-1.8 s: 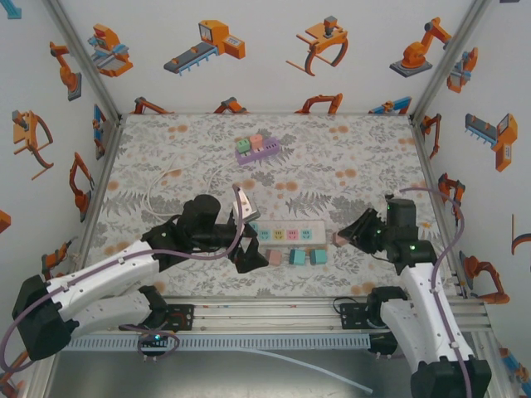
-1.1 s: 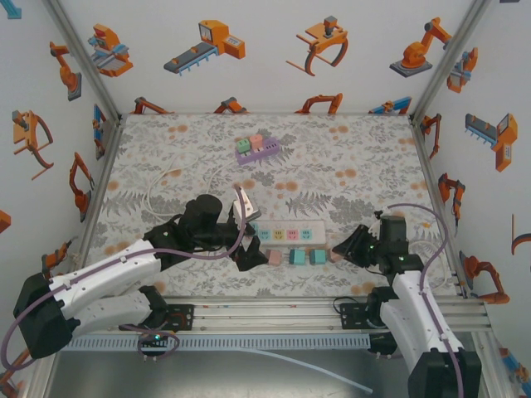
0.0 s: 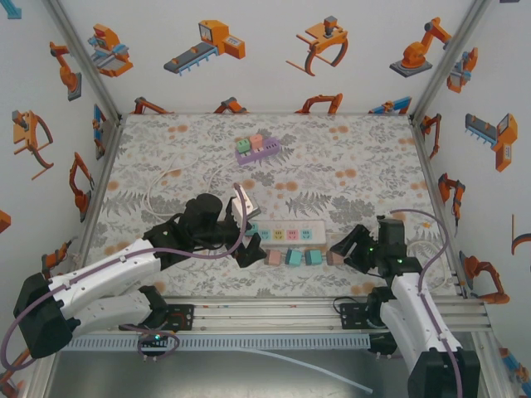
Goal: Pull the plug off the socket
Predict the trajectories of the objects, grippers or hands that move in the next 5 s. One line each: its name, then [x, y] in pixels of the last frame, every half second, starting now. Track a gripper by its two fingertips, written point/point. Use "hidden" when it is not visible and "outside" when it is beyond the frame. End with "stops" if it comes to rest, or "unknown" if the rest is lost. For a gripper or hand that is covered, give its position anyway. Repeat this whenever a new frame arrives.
robot's left gripper: [257, 220]/[271, 245] [247, 212]/[266, 235] [216, 195]/[242, 207] [198, 203]/[222, 203] [205, 216]/[226, 214] [213, 225]/[231, 223] [216, 227]/[233, 225] [221, 225]/[237, 223] [222, 222]/[238, 220] [219, 221]/[236, 219] [214, 211]/[232, 210]
robot's right gripper: [341, 238]/[351, 248] [346, 224]/[357, 233] [307, 200]/[321, 197] [251, 218]/[260, 203] [241, 228]/[244, 214] [240, 230]/[241, 221] [240, 230]/[241, 221] [240, 230]/[241, 221] [241, 230]/[241, 221] [241, 223]/[243, 214] [250, 210]/[257, 205]

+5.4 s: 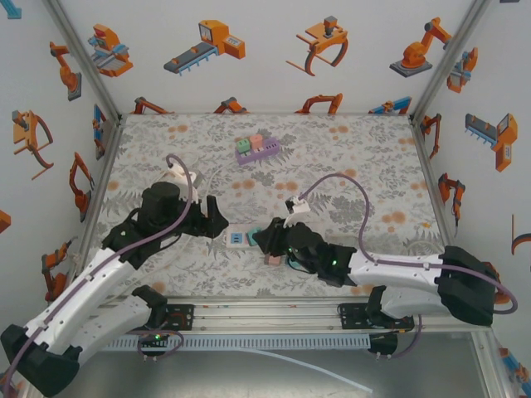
teal plug cube: [255, 236] [248, 251] [247, 255] [247, 257] [251, 258] stops
purple power strip: [258, 152] [258, 152] [258, 152] [258, 152] [258, 152] [258, 152] [258, 152] [258, 152] [261, 160] [267, 182] [273, 203]
salmon plug cube: [256, 142] [256, 142] [256, 142] [256, 142] [256, 142] [256, 142] [256, 142] [256, 142] [260, 150] [267, 172] [273, 193]
robot's left gripper: [205, 204]/[224, 208] [198, 213]/[219, 238] [198, 223]/[214, 253] [198, 221]/[215, 250] [194, 212]/[216, 236] [211, 177]/[237, 191] [236, 120]/[258, 134] [251, 135]/[265, 148] [256, 146]/[263, 155] [272, 183]/[274, 194] [271, 195]/[273, 207]
robot's right gripper: [260, 222]/[267, 221] [258, 237]/[264, 240] [258, 241]/[263, 245] [258, 242]/[266, 249] [269, 238]/[278, 244] [279, 203]/[301, 201] [300, 193]/[330, 188] [300, 199]/[330, 192] [301, 198]/[332, 191] [314, 195]/[344, 189] [315, 202]/[344, 196]

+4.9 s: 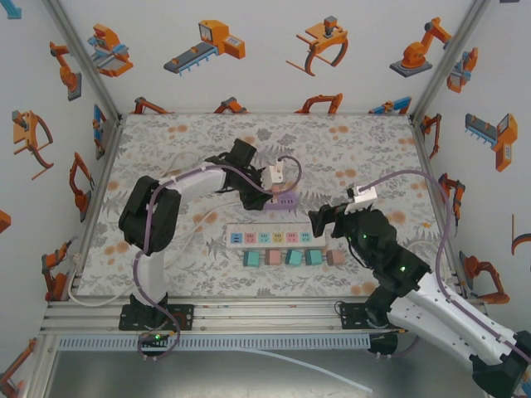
robot's left gripper: [271, 192]/[273, 204] [272, 191]/[275, 208] [265, 170]/[272, 188] [235, 170]/[250, 172] [228, 191]/[241, 188] [231, 194]/[243, 191] [234, 193]/[246, 191] [238, 193]/[248, 191] stops
robot's right gripper: [315, 200]/[344, 194] [312, 203]/[341, 197] [297, 200]/[323, 185] [276, 191]/[287, 167] [268, 199]/[269, 180] [264, 198]/[263, 187] stops

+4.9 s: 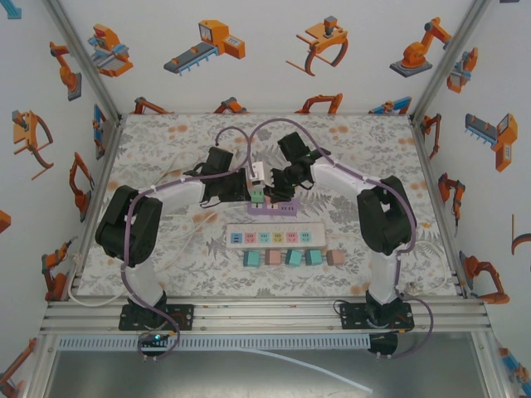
salmon plug cube: [272, 197] [273, 191] [274, 186] [280, 187] [287, 214] [288, 257] [289, 270] [292, 272] stops
robot's left gripper: [239, 189]/[250, 189] [239, 190]/[250, 189] [238, 190]/[249, 189] [234, 194]/[246, 194] [253, 204]/[262, 212] [257, 242]/[260, 269] [254, 246]/[256, 280] [254, 248]/[256, 281] [254, 247]/[257, 280] [254, 246]/[257, 279] [248, 236]/[258, 267]
robot's right gripper: [262, 199]/[262, 190] [261, 193]/[261, 184] [263, 186]/[266, 177] [274, 169]/[281, 164] [291, 192]/[298, 192] [294, 243]/[301, 244] [297, 255]/[304, 258] [300, 258]/[307, 262] [304, 260]/[313, 267] [307, 255]/[320, 262] [305, 234]/[329, 230]

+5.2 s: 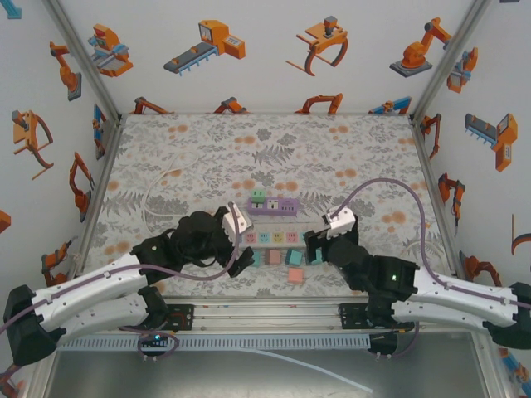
green plug cube: [258, 197] [258, 197] [258, 197] [258, 197] [258, 197] [258, 197] [257, 195] [257, 194] [258, 185] [273, 178] [275, 217]
robot's left gripper: [243, 224]/[259, 252] [221, 198]/[246, 206] [209, 194]/[234, 189] [209, 195]/[235, 189] [219, 194]/[238, 189] [232, 194]/[245, 191] [238, 193]/[248, 191] [241, 193]/[250, 191] [238, 194]/[249, 192] [229, 174]/[240, 175] [238, 214]/[245, 232]
robot's right gripper: [307, 225]/[331, 217] [289, 200]/[308, 183] [264, 189]/[273, 167] [252, 199]/[254, 179] [248, 199]/[249, 187] [249, 199]/[249, 190] [249, 199]/[249, 190] [247, 194]/[247, 185] [248, 185]/[249, 177] [269, 160]/[276, 156] [286, 198]/[293, 198]

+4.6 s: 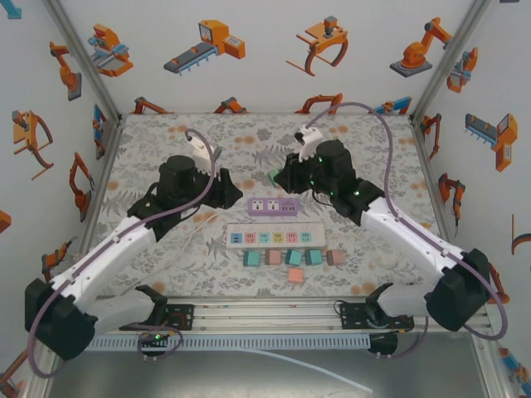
green plug cube: [276, 177] [275, 227] [271, 259] [269, 270] [270, 272] [271, 274] stops
robot's left gripper: [229, 176]/[241, 180] [240, 229]/[244, 250] [244, 254]/[239, 289] [243, 251]/[239, 288] [243, 251]/[240, 288] [243, 250]/[240, 287] [246, 244]/[248, 281] [216, 195]/[242, 217] [140, 198]/[172, 197] [146, 194]/[174, 191] [149, 190]/[176, 187]
robot's right gripper: [276, 163]/[284, 161] [283, 211]/[290, 211] [275, 249]/[282, 250] [274, 256]/[281, 259] [277, 259]/[285, 263] [279, 259]/[289, 264] [297, 238]/[310, 243] [347, 187]/[378, 196] [369, 183]/[398, 190] [363, 188]/[391, 194] [362, 183]/[389, 189]

